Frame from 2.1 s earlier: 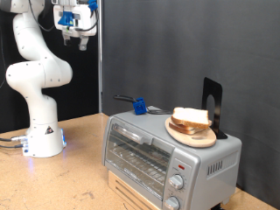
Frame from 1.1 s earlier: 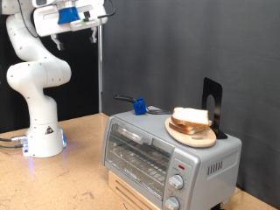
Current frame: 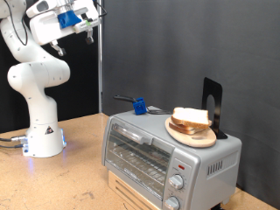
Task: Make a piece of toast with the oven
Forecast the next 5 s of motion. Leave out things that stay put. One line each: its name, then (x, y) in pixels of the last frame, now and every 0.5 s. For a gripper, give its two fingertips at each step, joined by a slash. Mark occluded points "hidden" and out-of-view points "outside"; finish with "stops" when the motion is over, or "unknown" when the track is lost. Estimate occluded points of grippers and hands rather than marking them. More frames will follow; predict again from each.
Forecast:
glass oven door with handle: (136, 157) (136, 157) (136, 157) (136, 157) (136, 157) (136, 157) (136, 158) (135, 158) (135, 158) (130, 162) (125, 166)
gripper: (67, 54)/(87, 45) (78, 60)/(98, 48) (81, 77)/(102, 65) (90, 76)/(109, 62) (100, 93)/(118, 80) (104, 109)/(120, 96) (103, 122)/(121, 111) (100, 133)/(117, 123) (93, 142)/(112, 133) (83, 150)/(103, 140) (71, 156)/(92, 147)

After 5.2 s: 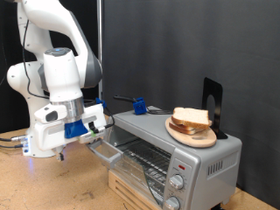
glass oven door with handle: (123, 167) (121, 169) (120, 170) (119, 171) (118, 172) (118, 172) (120, 170) (124, 166) (115, 183) (108, 195) (107, 196)
gripper: (65, 158)/(87, 151) (60, 162)/(82, 155) (59, 161)/(81, 155) (57, 161)/(79, 156) (54, 162)/(77, 158) (53, 162)/(77, 158) (59, 161)/(81, 153) (70, 145)/(91, 135) (65, 143)/(87, 135) (52, 149)/(75, 141) (41, 148)/(64, 140)

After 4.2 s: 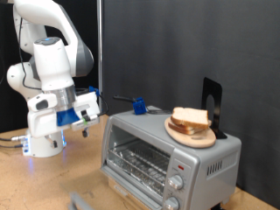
gripper: (59, 146)/(82, 138) (45, 149)/(68, 142) (38, 147)/(61, 139) (25, 131)/(50, 120) (31, 118)/(55, 105) (66, 98)/(85, 85) (82, 88)/(96, 78) (104, 60)/(111, 54) (112, 50)/(114, 47) (112, 55)/(115, 52) (127, 63)/(128, 61)

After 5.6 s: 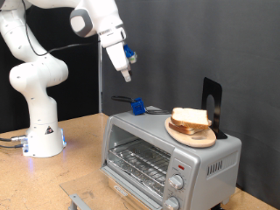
gripper: (129, 81)/(130, 77) (132, 93)/(132, 89) (136, 100)/(136, 97) (137, 107)/(137, 103) (139, 111)/(139, 106) (140, 111)/(140, 106) (140, 109)/(140, 107) (140, 109)/(140, 106) (140, 110)/(142, 106) (138, 111)/(142, 106) (137, 111)/(140, 106)

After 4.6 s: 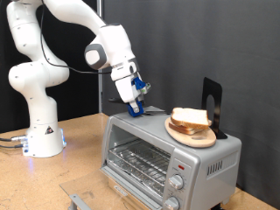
gripper: (139, 110)/(142, 106) (137, 111)/(139, 107) (136, 111)/(137, 107) (134, 113)/(135, 109) (136, 113)/(133, 108) (142, 109)/(138, 104) (142, 107)/(138, 101) (140, 96)/(135, 91) (132, 93)/(126, 88) (128, 101)/(123, 97) (131, 106)/(124, 103)

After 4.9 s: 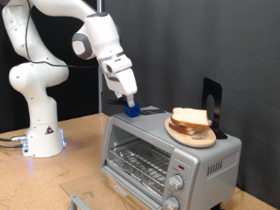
black spatula with blue grip block: (134, 109) (134, 109) (134, 109) (134, 109) (133, 108) (133, 107) (134, 106) (136, 107) (138, 108) (139, 110) (139, 111)
gripper: (130, 105)/(123, 102) (133, 108)/(125, 104) (133, 111)/(126, 106) (136, 112)/(129, 106) (135, 113)/(130, 107) (134, 112)/(131, 109) (134, 111)/(131, 108) (137, 111)/(135, 108) (139, 114)/(138, 110) stops

